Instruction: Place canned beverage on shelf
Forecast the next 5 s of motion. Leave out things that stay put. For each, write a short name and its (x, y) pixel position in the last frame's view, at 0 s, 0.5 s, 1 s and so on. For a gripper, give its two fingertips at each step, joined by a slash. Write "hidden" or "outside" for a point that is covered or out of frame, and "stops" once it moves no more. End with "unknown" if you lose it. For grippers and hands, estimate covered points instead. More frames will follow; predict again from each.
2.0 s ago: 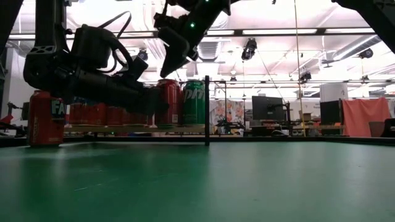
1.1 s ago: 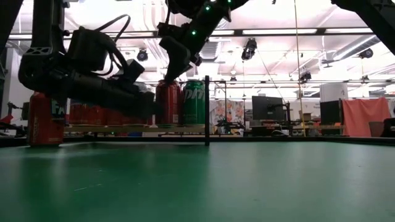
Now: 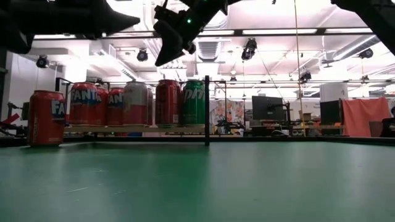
robot's left gripper: (139, 21)/(139, 21) (127, 8)/(127, 8) (127, 8)/(127, 8) (127, 10)/(127, 10) (128, 11)/(128, 11) outside outside outside outside outside outside
robot's right gripper: (157, 65)/(157, 65) (160, 78)/(161, 78) (162, 81)/(162, 81) (162, 80)/(162, 80) (162, 68)/(162, 68) (163, 34)/(163, 35) (199, 28)/(199, 28) (258, 24)/(258, 25) (329, 7)/(329, 7) outside outside

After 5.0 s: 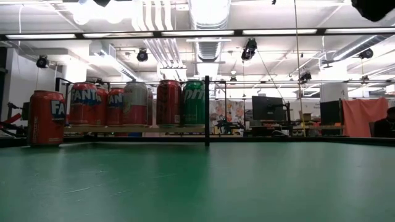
orange Fanta can: hidden hidden hidden (393, 103) (303, 60) (216, 39) (193, 50) (187, 58) (184, 58) (180, 55) (176, 51)
robot's left gripper: outside outside outside outside outside outside (161, 33)/(161, 27) (170, 50)/(175, 51) (171, 50)/(177, 52) (167, 50)/(176, 57) (167, 50)/(177, 58)
robot's right gripper: outside outside outside outside (314, 29)/(337, 51) (215, 11)/(229, 37) (195, 37)/(211, 56) (189, 39)/(206, 58) (187, 41)/(204, 60) (182, 35)/(199, 56) (177, 31)/(193, 52)

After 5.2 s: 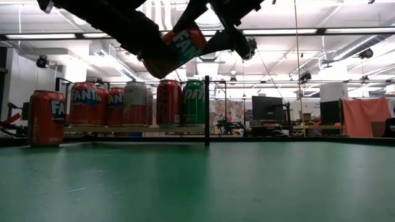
orange Fanta can: (174, 50) (172, 55) (168, 57) (152, 40) (123, 6) (124, 6) (125, 6) (137, 7) (156, 10) (165, 12) (169, 12)
robot's left gripper: (167, 52)/(178, 60) (168, 53)/(177, 58) (163, 65)/(171, 70) (149, 50)/(155, 46) (130, 5)/outside (133, 3)/outside (135, 6)/outside (135, 6)/outside outside (136, 2)/outside (150, 3)/outside
robot's right gripper: (177, 31)/(193, 52) (176, 30)/(194, 54) (178, 13)/(196, 41) (183, 3)/(199, 27) (169, 8)/(181, 26) (126, 7)/(143, 25) outside/(134, 17) (120, 1)/(133, 15) (141, 14)/(154, 22) (161, 25)/(176, 27) (162, 26)/(177, 28)

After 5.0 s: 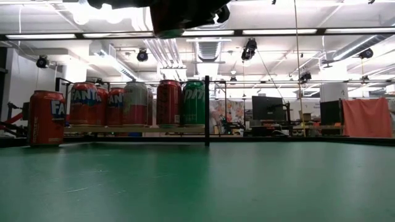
orange Fanta can: (169, 12) (164, 11) (159, 13) (131, 25) (111, 53) (103, 74) (99, 85) (99, 90) (101, 97) (102, 99) (104, 98)
robot's left gripper: (150, 3)/outside (152, 1)/outside (150, 3)/outside (124, 19)/(138, 14) (105, 49)/(115, 45) (97, 72)/(107, 69) (95, 78)/(107, 78) (94, 84)/(108, 83) (95, 89)/(111, 89) (96, 91)/(112, 91) (97, 92)/(114, 92)

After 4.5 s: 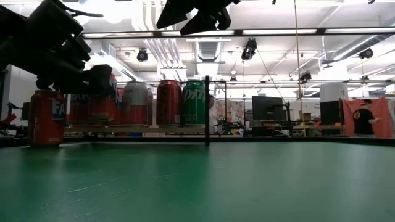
robot's left gripper: (96, 91)/(112, 91) (97, 92)/(114, 92) (98, 92)/(116, 92) (103, 90)/(120, 90) (98, 94)/(116, 95) (98, 96)/(116, 98) stops

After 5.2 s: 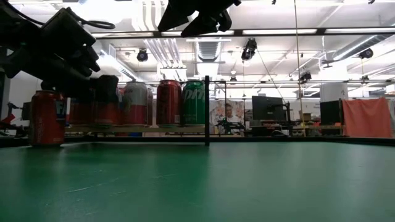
robot's left gripper: (96, 96)/(116, 98) (100, 91)/(120, 94) (101, 89)/(121, 92) (100, 86)/(120, 90) (101, 80)/(121, 83) (112, 56)/(130, 60) (107, 59)/(111, 61) (102, 82)/(102, 82) (110, 74)/(110, 74) (107, 83)/(107, 83) (107, 89)/(107, 89)
robot's right gripper: (161, 30)/(181, 36) (161, 30)/(181, 36) (161, 30)/(181, 36) (161, 30)/(181, 36) (161, 30)/(181, 36) (161, 30)/(181, 36) (172, 19)/(190, 25) (198, 21)/(208, 23) (228, 39)/(229, 40) (233, 36)/(233, 37) (234, 43)/(234, 43)

